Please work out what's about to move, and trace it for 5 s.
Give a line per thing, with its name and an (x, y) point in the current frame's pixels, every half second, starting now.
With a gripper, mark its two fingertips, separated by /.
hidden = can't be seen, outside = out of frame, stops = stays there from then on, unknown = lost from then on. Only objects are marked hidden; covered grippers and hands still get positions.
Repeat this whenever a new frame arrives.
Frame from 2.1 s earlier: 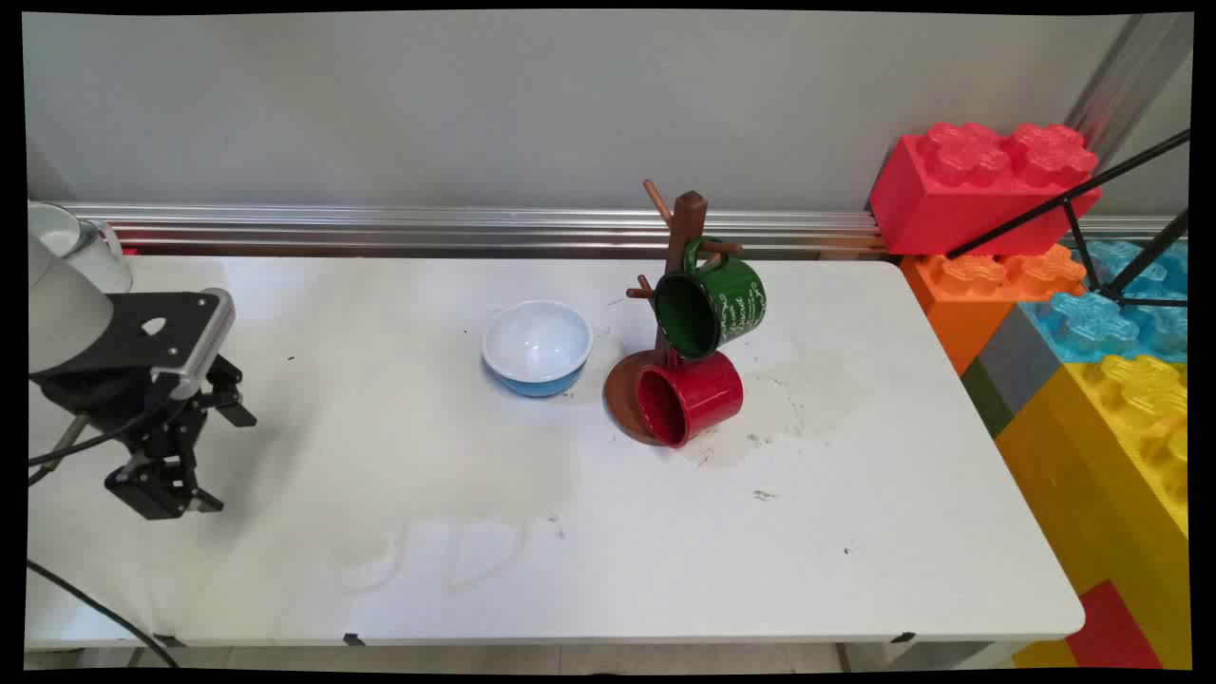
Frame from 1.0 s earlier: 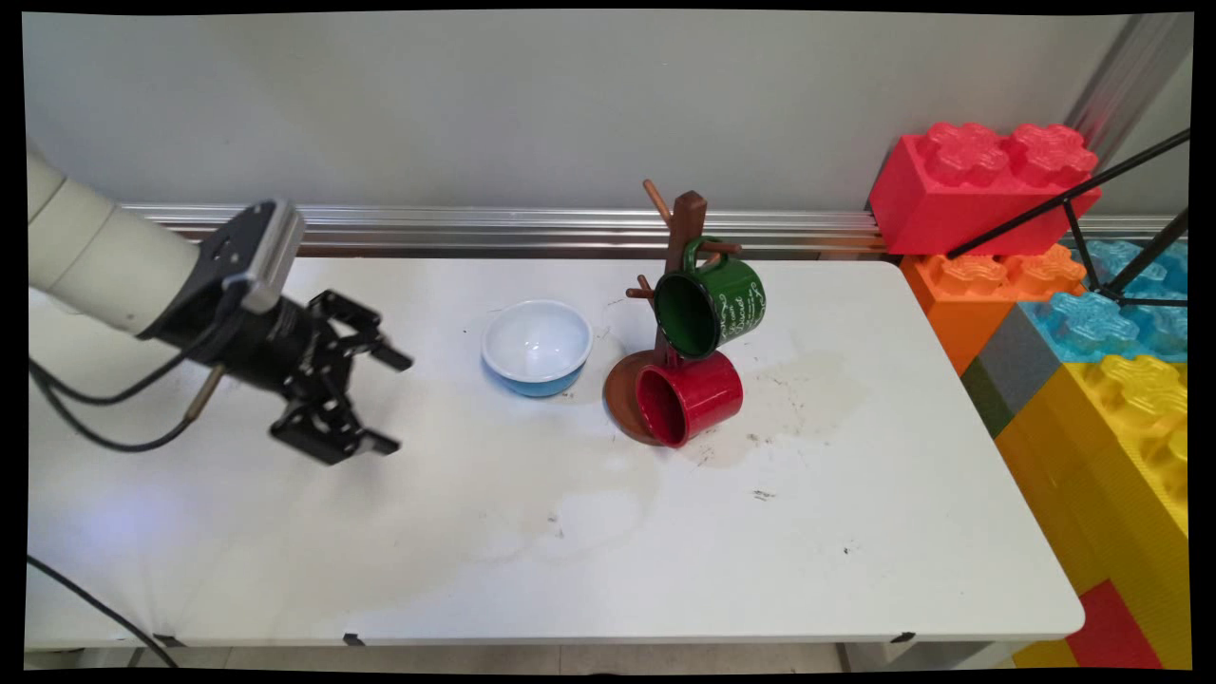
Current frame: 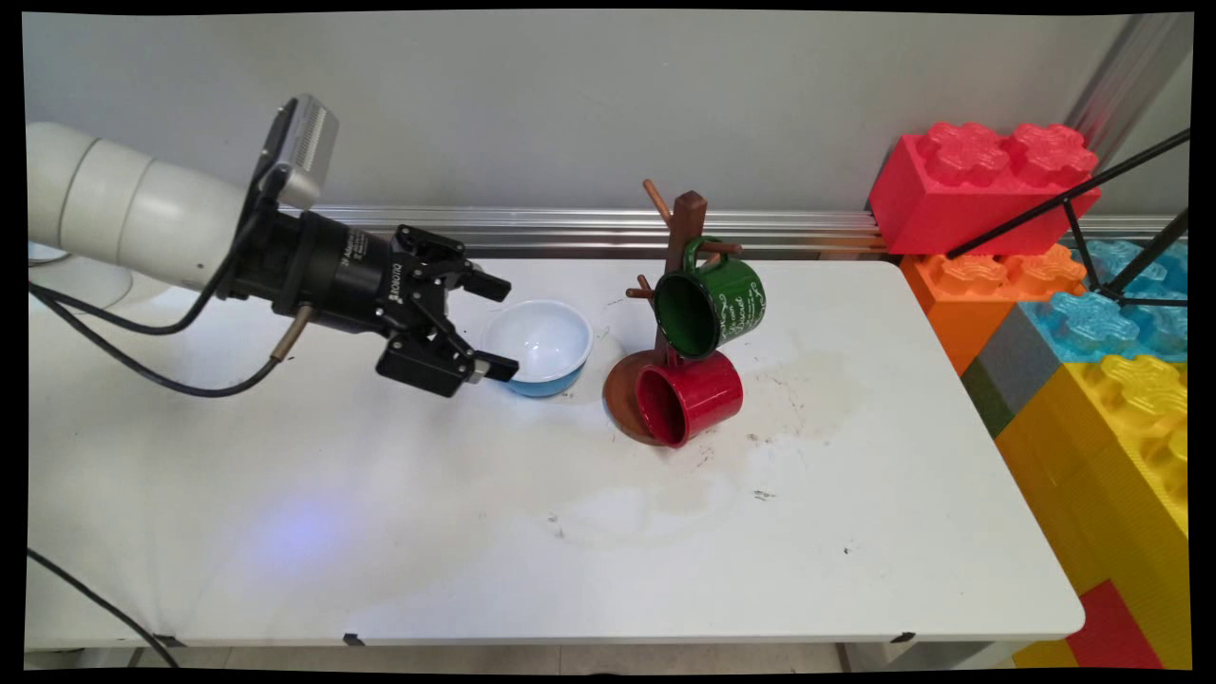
black two-finger gripper: (517, 371)/(509, 293) (574, 371)/(557, 298) (632, 372)/(604, 303) (689, 372)/(650, 308) (733, 369)/(683, 311) (754, 368)/(702, 309) (769, 366)/(715, 305) (777, 357)/(722, 300) (775, 348)/(724, 301) (766, 339)/(727, 306) (745, 331)/(731, 316)

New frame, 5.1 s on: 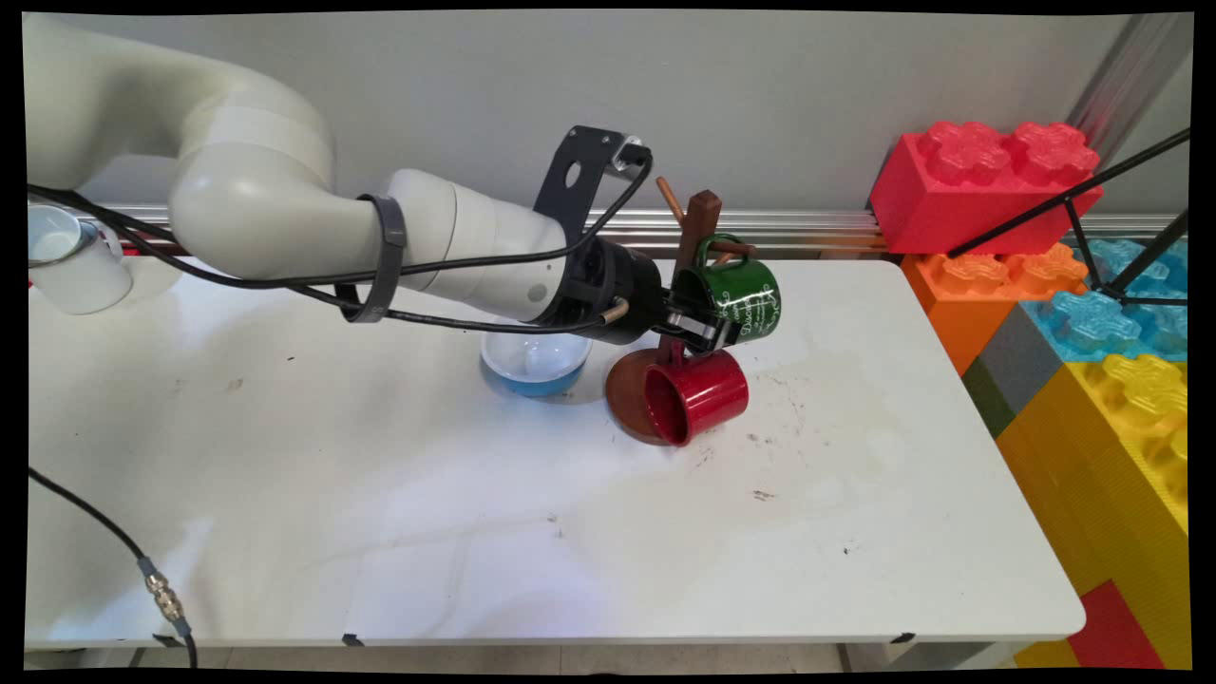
green mug with white lettering: (726, 300) (729, 300) (751, 307) (774, 316) (776, 348) (750, 368) (690, 386) (630, 404) (575, 421) (554, 427) (538, 432)
black two-finger gripper: (739, 329)/(732, 319) (741, 329)/(735, 319) (765, 330)/(759, 320) (789, 333)/(783, 323) (793, 362)/(787, 353) (763, 385)/(759, 376) (693, 408)/(692, 398) (623, 431)/(625, 420) (559, 451)/(563, 440) (537, 460)/(542, 448) (519, 466)/(525, 455)

